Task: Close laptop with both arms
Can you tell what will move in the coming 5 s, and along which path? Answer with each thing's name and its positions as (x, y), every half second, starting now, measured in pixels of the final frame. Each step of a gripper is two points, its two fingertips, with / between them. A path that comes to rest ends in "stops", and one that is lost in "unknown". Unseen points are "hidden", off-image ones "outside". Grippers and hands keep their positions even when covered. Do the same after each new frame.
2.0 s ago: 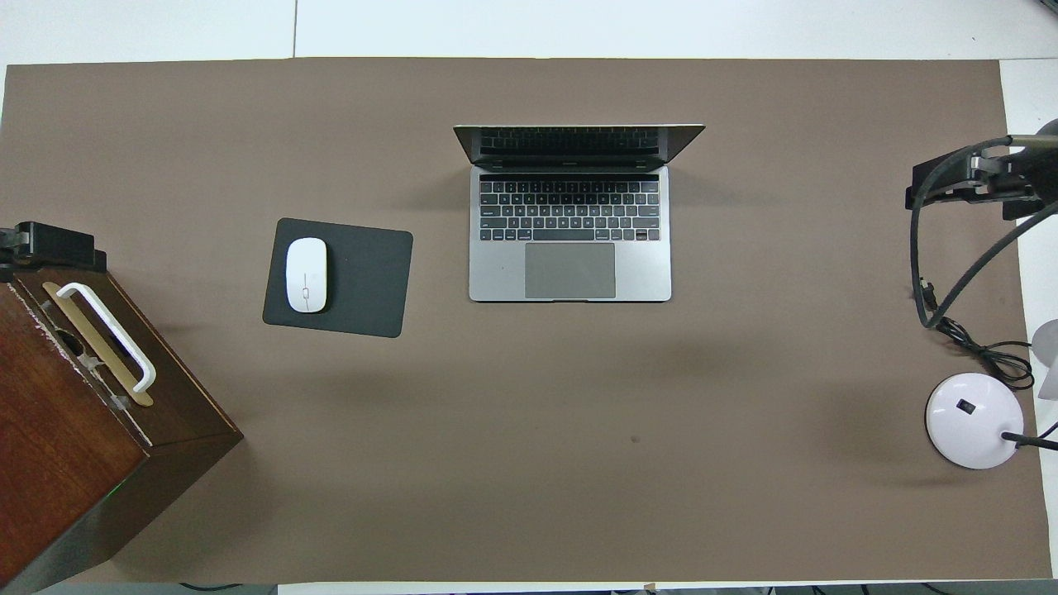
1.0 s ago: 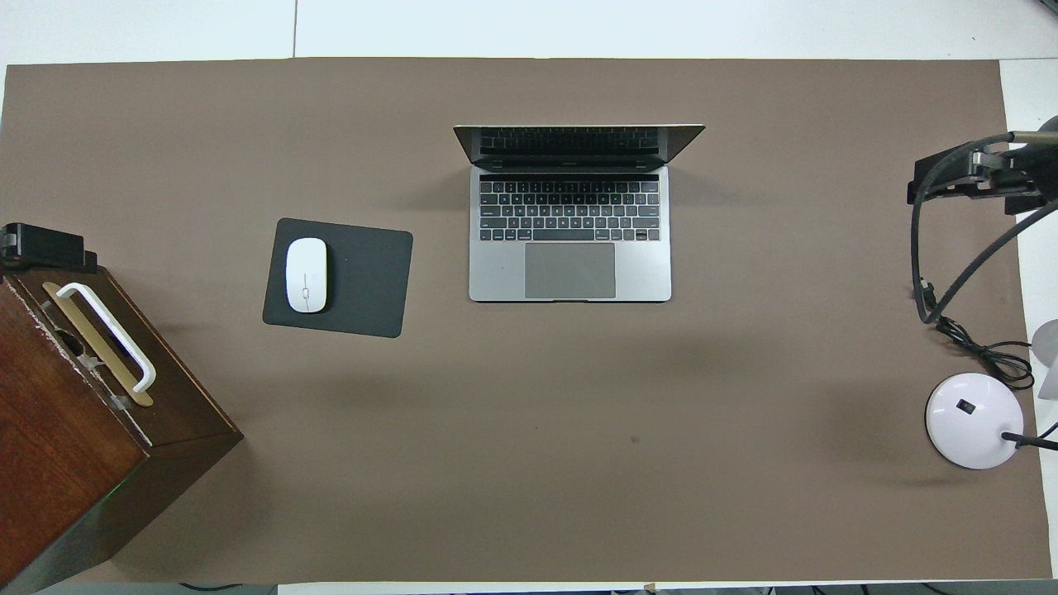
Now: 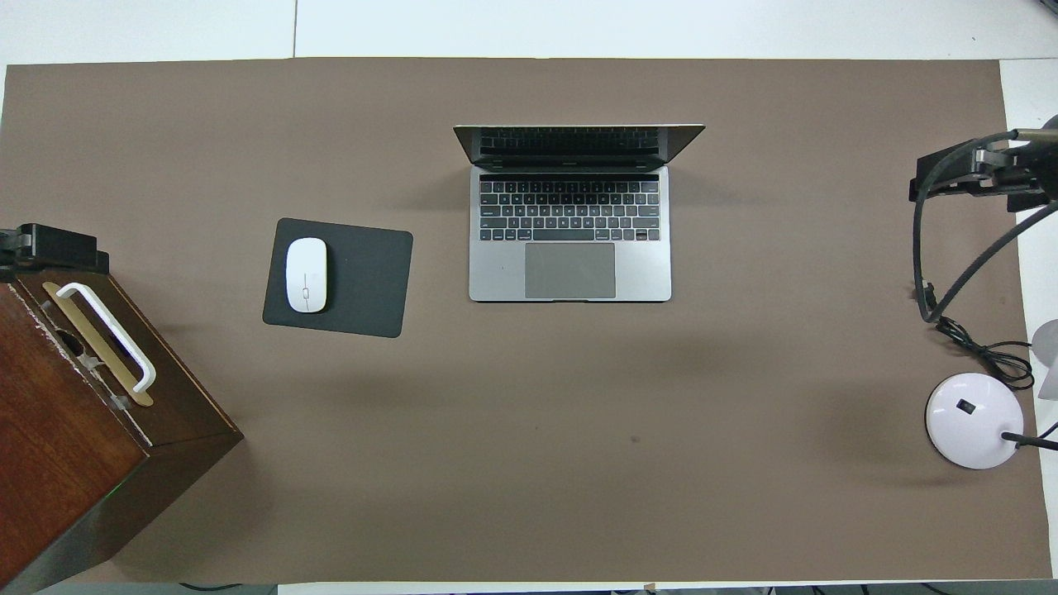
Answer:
robot's left gripper: (96, 261)/(6, 270) (96, 263)/(7, 271) (84, 263)/(31, 269) (64, 247)/(63, 247) (107, 215)/(106, 215) (206, 212)/(205, 212) (313, 228)/(313, 227) (397, 254)/(396, 254) (435, 258)/(434, 257) (458, 265)/(458, 264) (473, 274)/(472, 274)
robot's right gripper: (1009, 199)/(917, 189) (1015, 151)/(922, 146) (979, 112)/(916, 110) (946, 105)/(945, 105) (946, 95)/(945, 95) (876, 45)/(875, 45) (758, 38)/(757, 38) (721, 45)/(720, 45) (694, 61)/(693, 61) (666, 73)/(666, 73) (643, 73)/(642, 73)

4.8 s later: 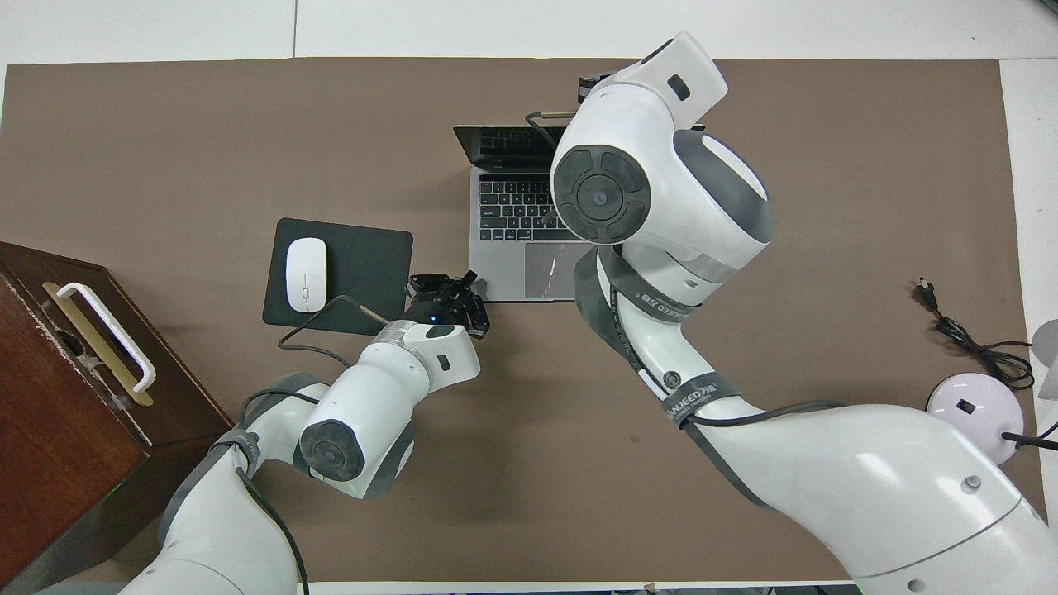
robot's right gripper: (643, 73)/(643, 73) (643, 73)/(642, 73) (647, 85)/(647, 85) (629, 135)/(628, 135) (629, 156)/(628, 156) (636, 171)/(635, 171) (626, 188)/(625, 188) (618, 201)/(618, 201) (609, 217)/(608, 217) stops

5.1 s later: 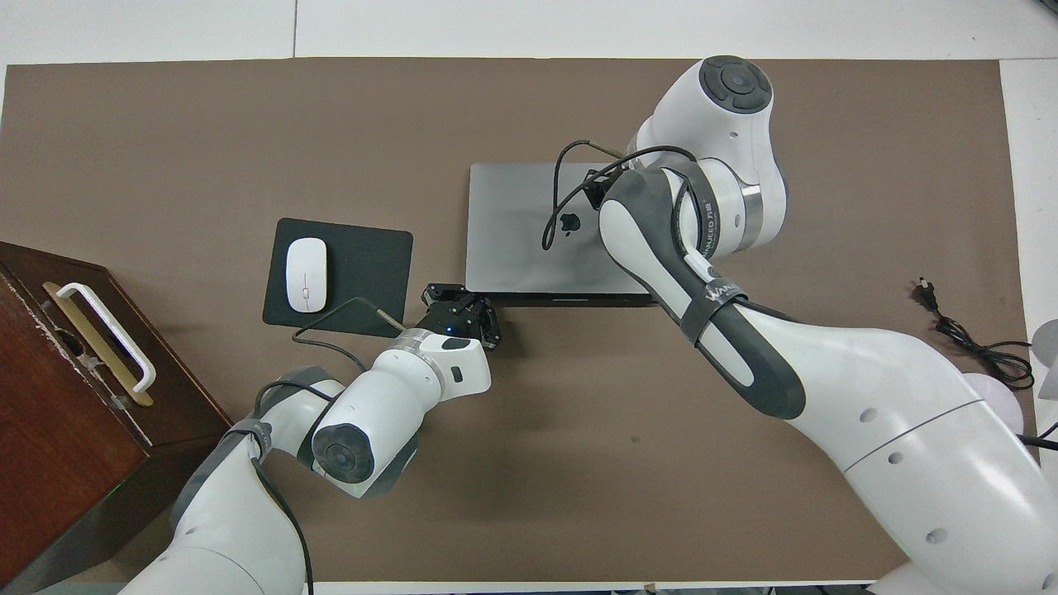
robot's left gripper: (485, 286)/(485, 285) (484, 285)/(484, 285) (477, 281)/(477, 281) (446, 282)/(445, 282) (400, 285)/(399, 285) (288, 271)/(288, 271) (152, 277)/(143, 276) (95, 282)/(19, 282) (87, 279)/outside (79, 264)/outside (90, 260)/outside
robot's right gripper: (606, 220)/(605, 220) (624, 216)/(623, 215) (704, 169)/(703, 169) (792, 90)/(792, 90) (812, 70)/(811, 70) (892, 107)/(869, 109) (1014, 118)/(905, 126) (1026, 123)/(913, 131) (1014, 181)/(913, 187) outside/(962, 207) (1045, 207)/(946, 215)

